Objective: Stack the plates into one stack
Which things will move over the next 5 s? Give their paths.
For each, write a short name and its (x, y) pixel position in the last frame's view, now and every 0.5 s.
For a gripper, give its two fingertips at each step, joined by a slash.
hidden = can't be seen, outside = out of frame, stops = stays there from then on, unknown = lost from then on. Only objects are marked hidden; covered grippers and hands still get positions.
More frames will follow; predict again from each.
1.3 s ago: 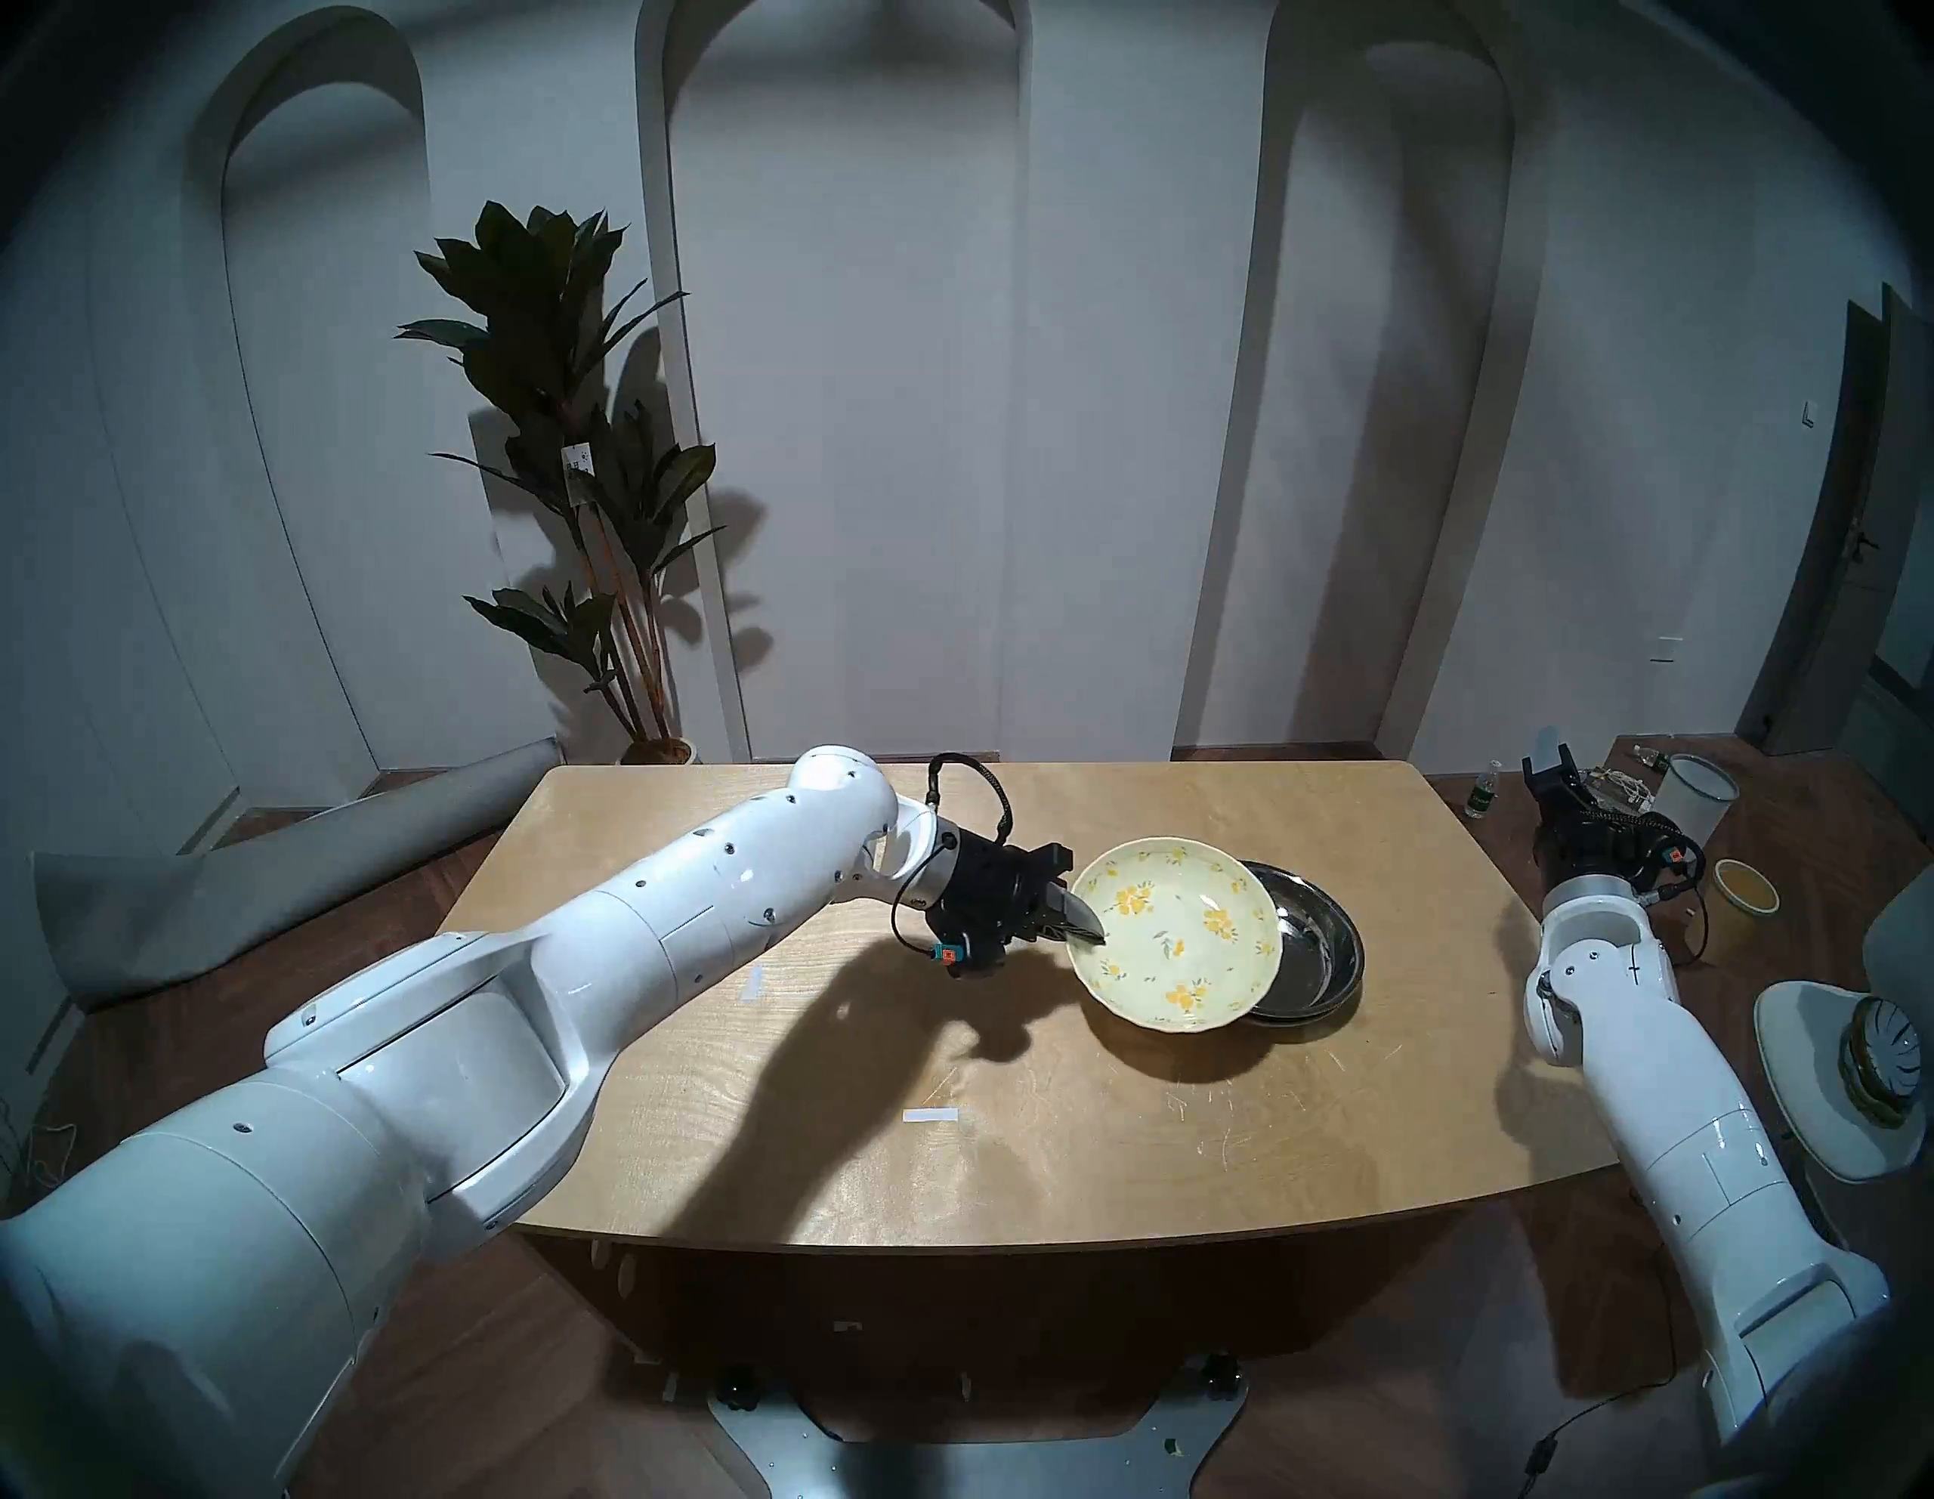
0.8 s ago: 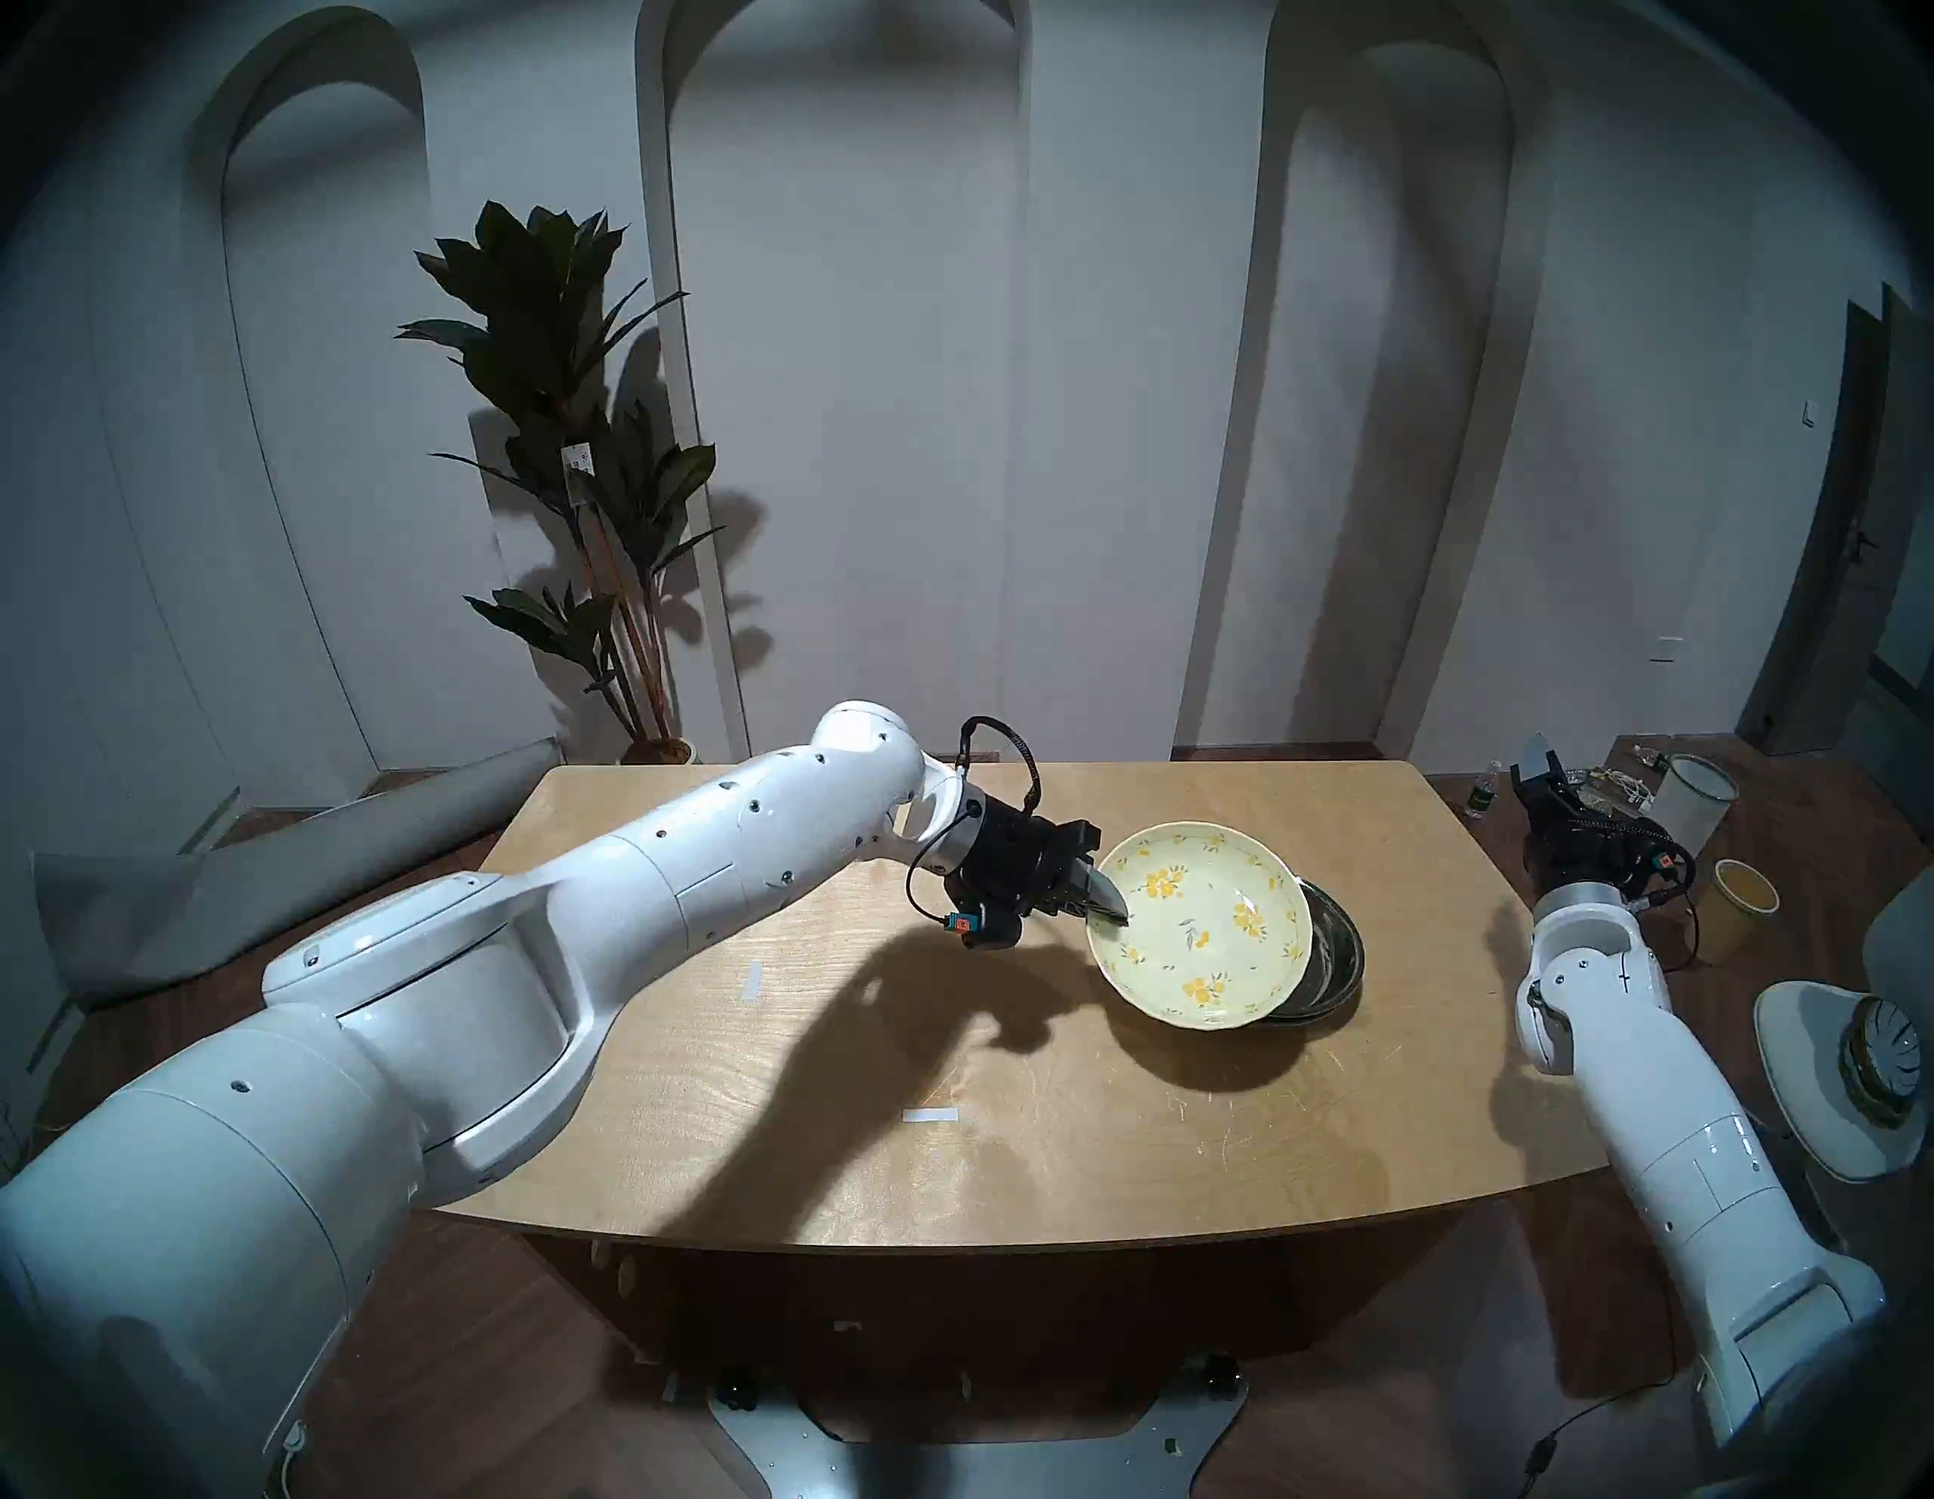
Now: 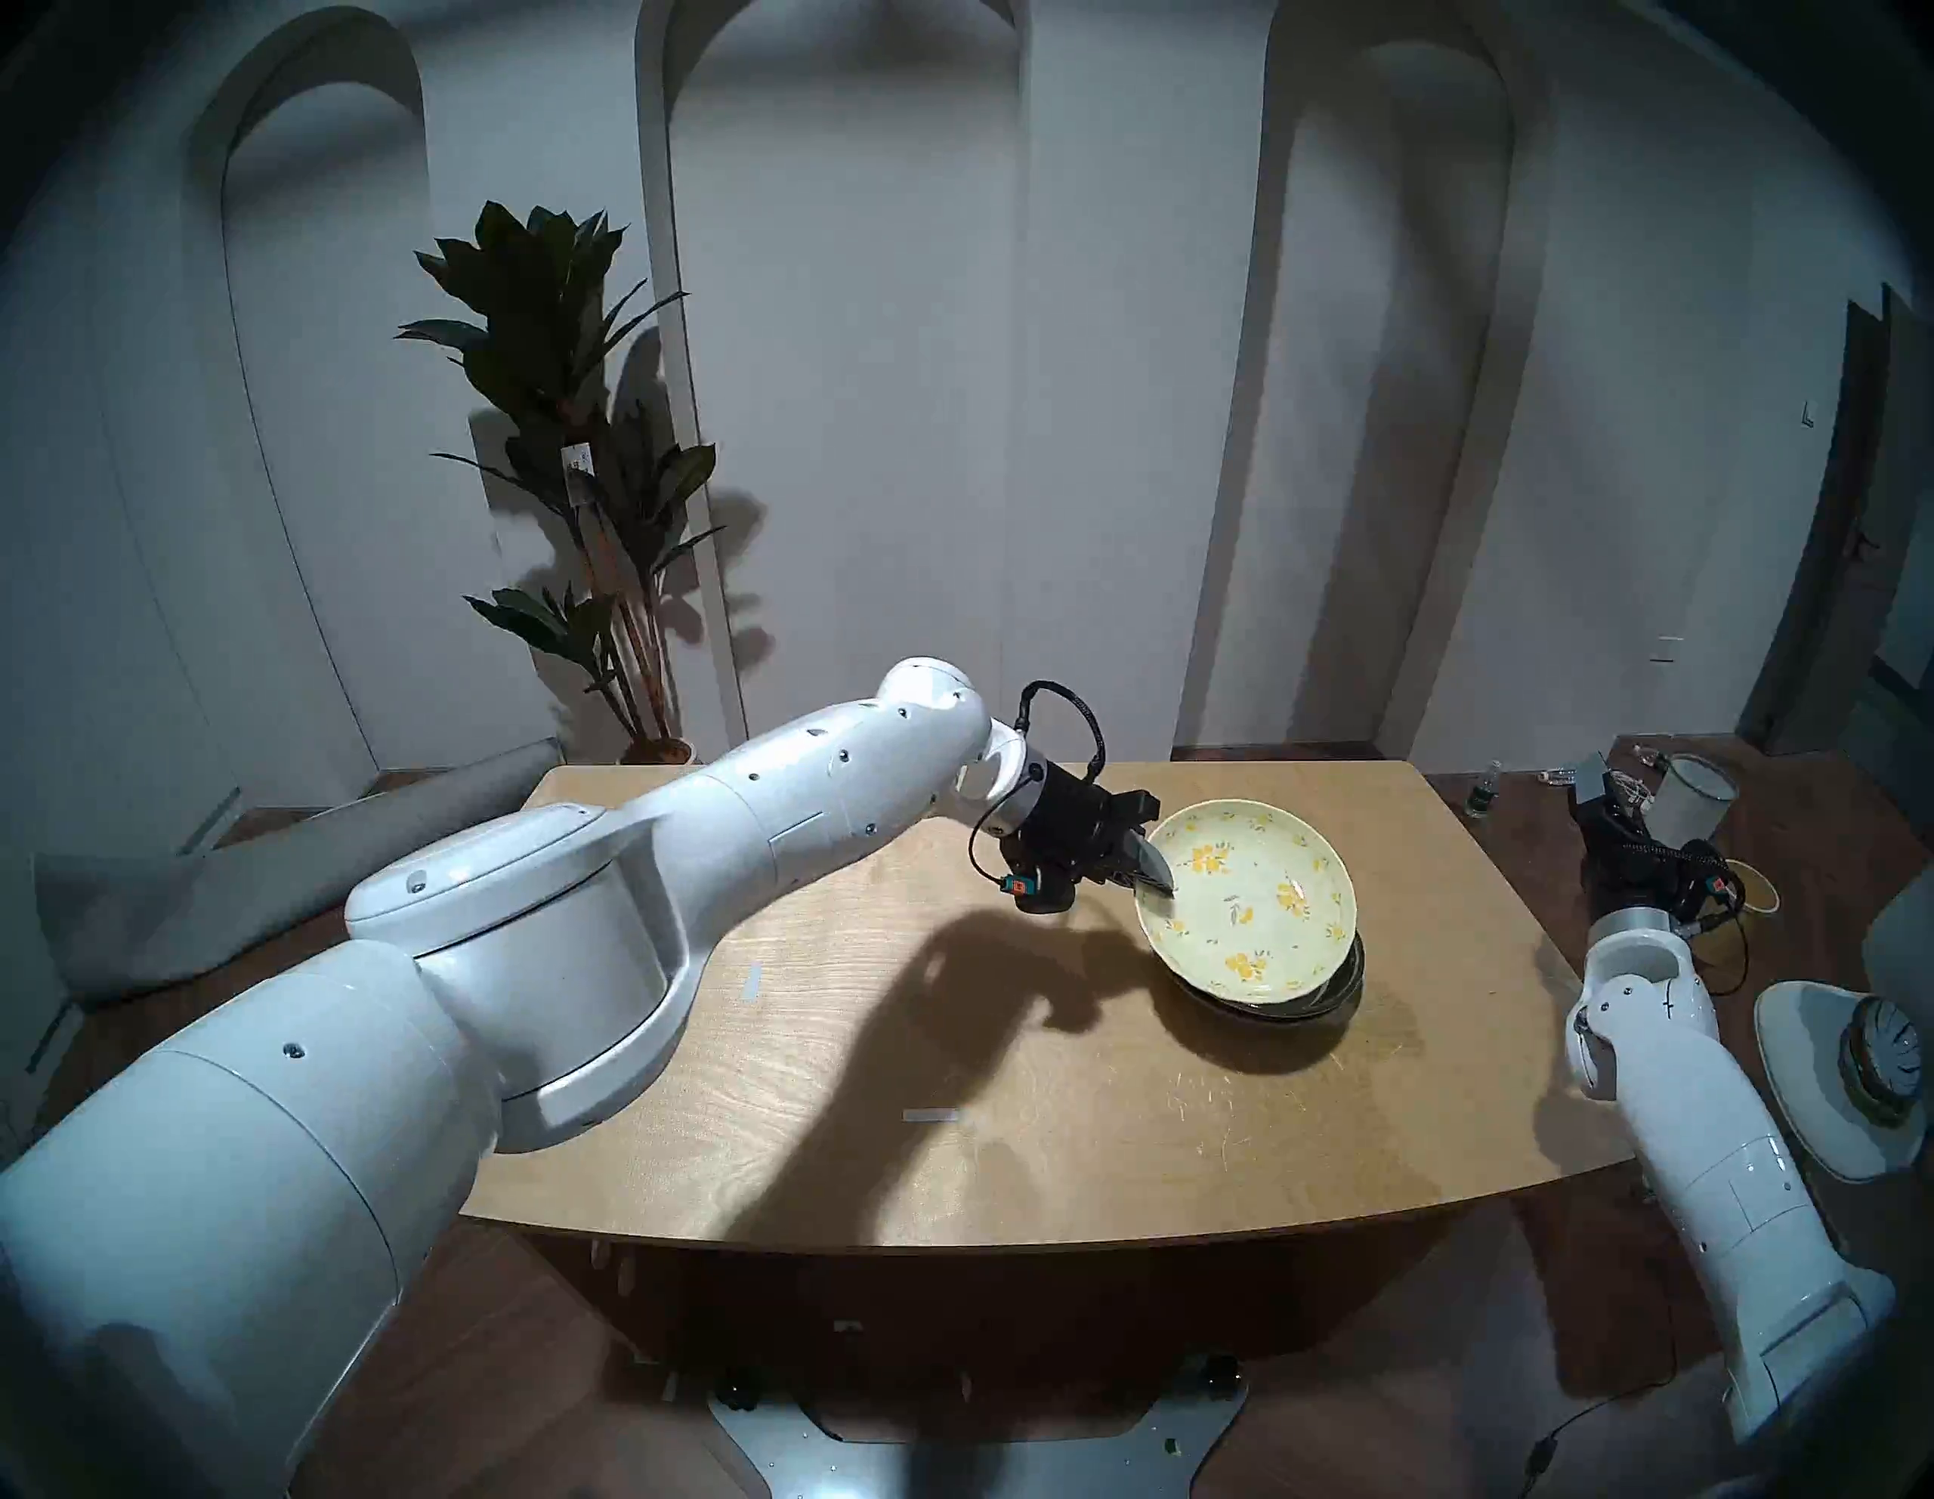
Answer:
yellow floral plate: (1245, 901) (1284, 910) (1313, 865) (1304, 867) (1290, 897) (1286, 912) (1281, 918) (1271, 923) stops
robot's left gripper: (1166, 887)/(1164, 888) (1205, 905)/(1203, 906) (1231, 849)/(1228, 850) (1231, 859)/(1228, 860) (1212, 891)/(1210, 892) (1214, 905)/(1212, 906) (1213, 909)/(1211, 910) (1221, 904)/(1194, 912) (1216, 894)/(1178, 902) (1181, 851)/(1128, 859) (1117, 707)/(1062, 731)
robot's right gripper: (1621, 798)/(1584, 746) (1609, 813)/(1569, 763) (1596, 824)/(1555, 777) (1602, 799)/(1560, 752) (1610, 804)/(1566, 759) (1619, 815)/(1573, 770) (1628, 810)/(1582, 765) (1634, 798)/(1587, 754) (1635, 792)/(1589, 748) (1633, 781)/(1586, 738) (1590, 769)/(1542, 727)

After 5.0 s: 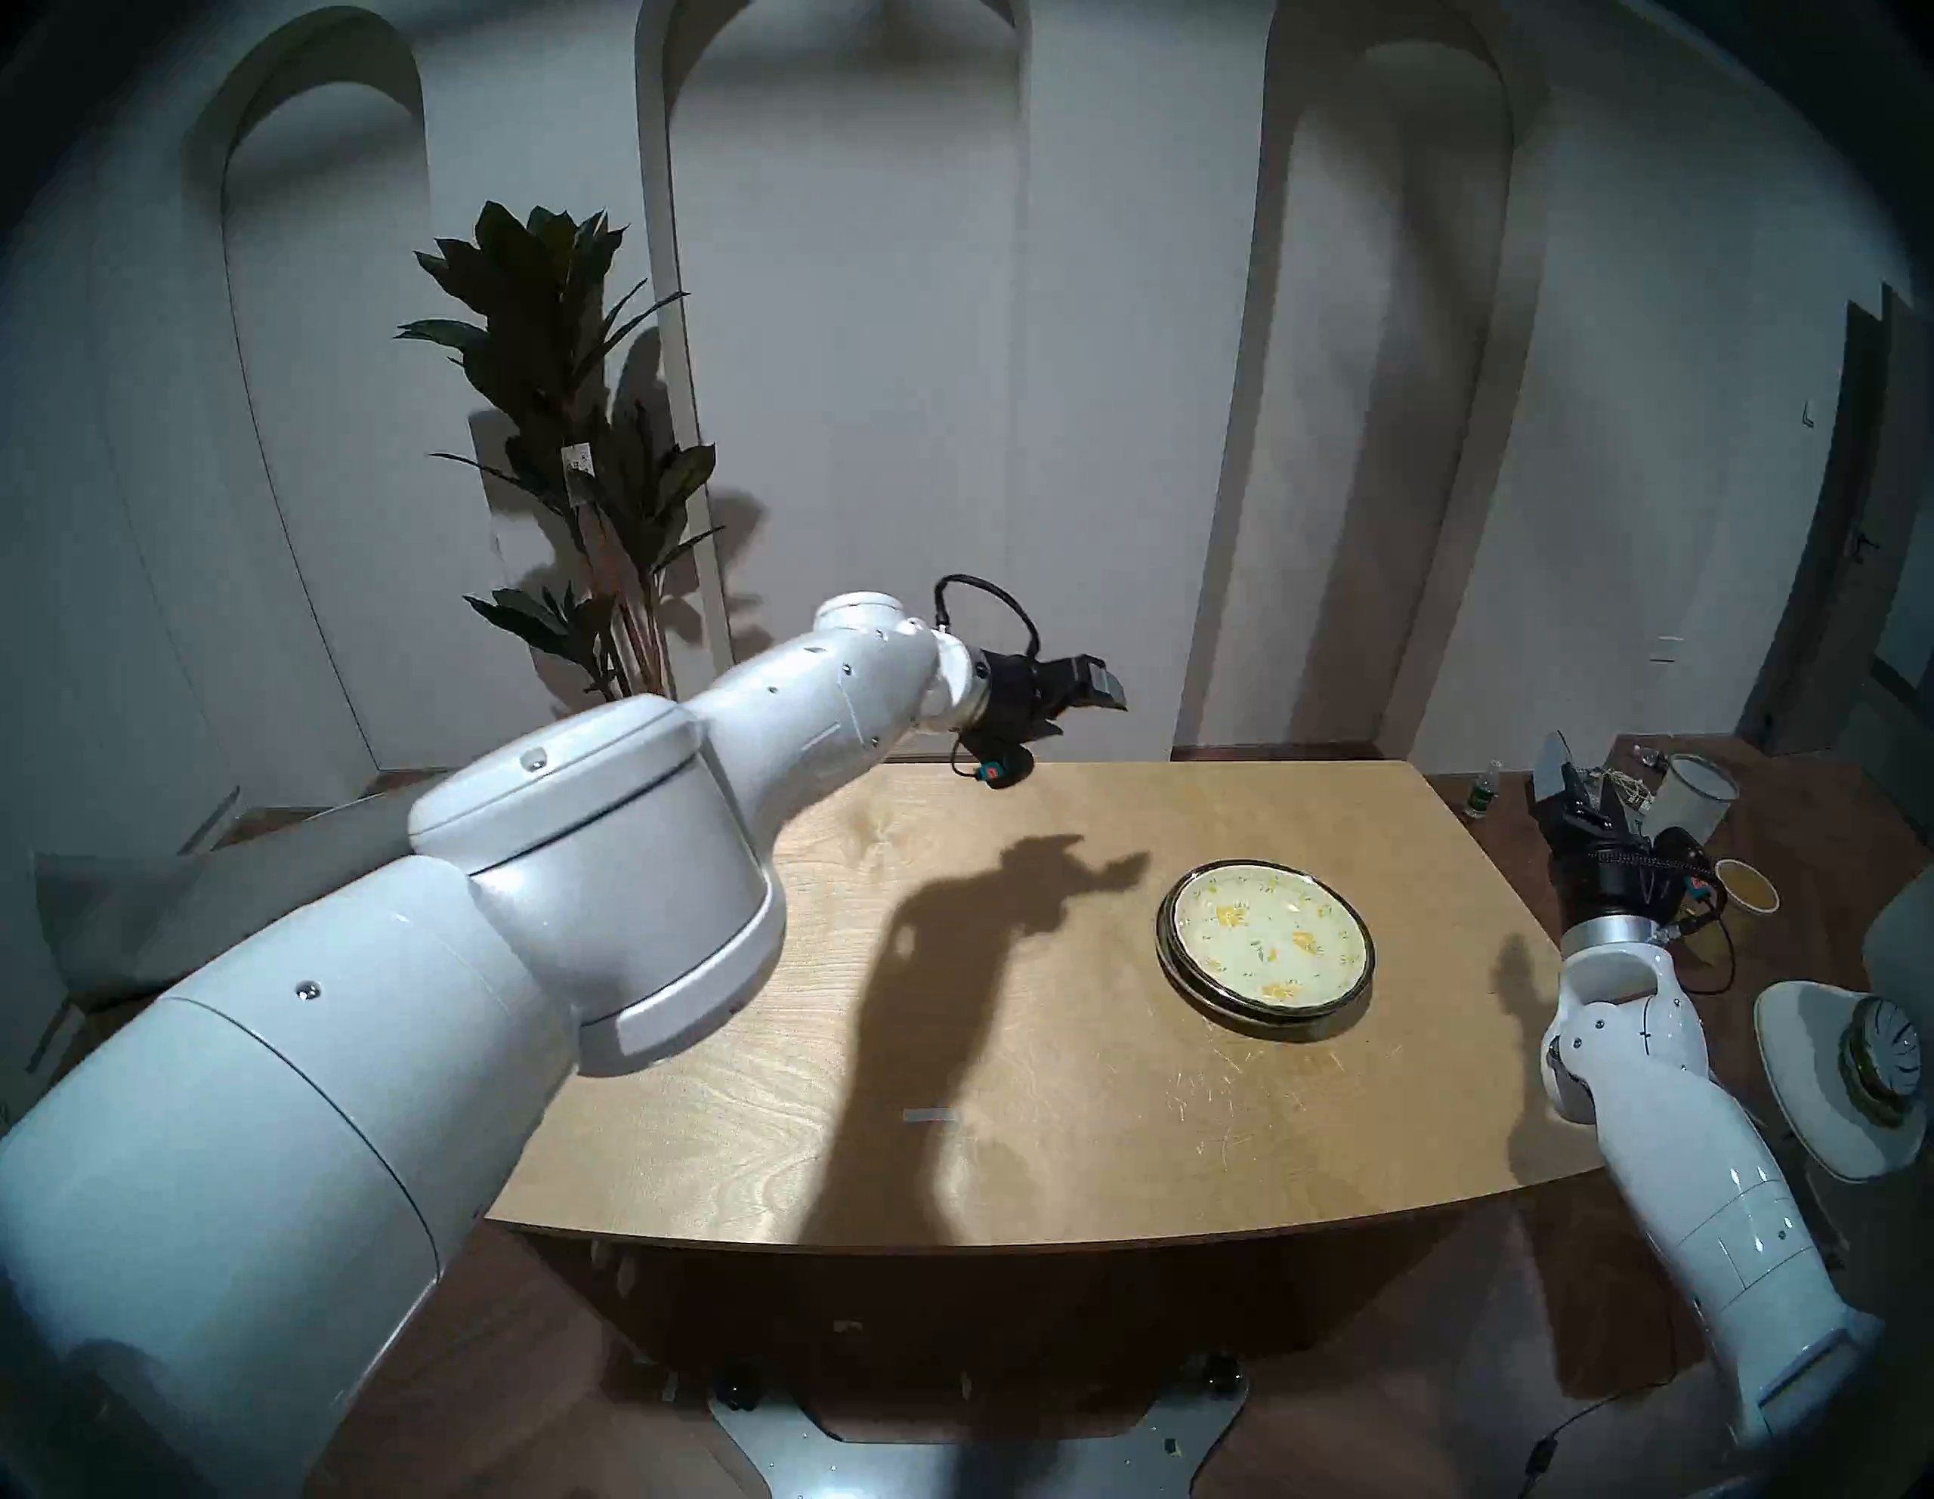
robot's left gripper: (1117, 707)/(1062, 731) (962, 636)/(915, 674) (816, 639)/(774, 676) (734, 674)/(687, 701) (694, 680)/(643, 696) (704, 699)/(654, 704) (697, 743)/(651, 735) (718, 729)/(674, 704) (798, 707)/(755, 661) (844, 683)/(790, 630) (889, 732)/(846, 666)
robot's right gripper: (1590, 769)/(1542, 727) (1524, 737)/(1476, 697) (1479, 732)/(1433, 686) (1436, 734)/(1391, 686) (1395, 742)/(1348, 694) (1356, 741)/(1305, 695) (1328, 750)/(1273, 707) (1307, 746)/(1249, 706) (1297, 744)/(1234, 710) (1285, 733)/(1216, 713) (1280, 709)/(1209, 696)

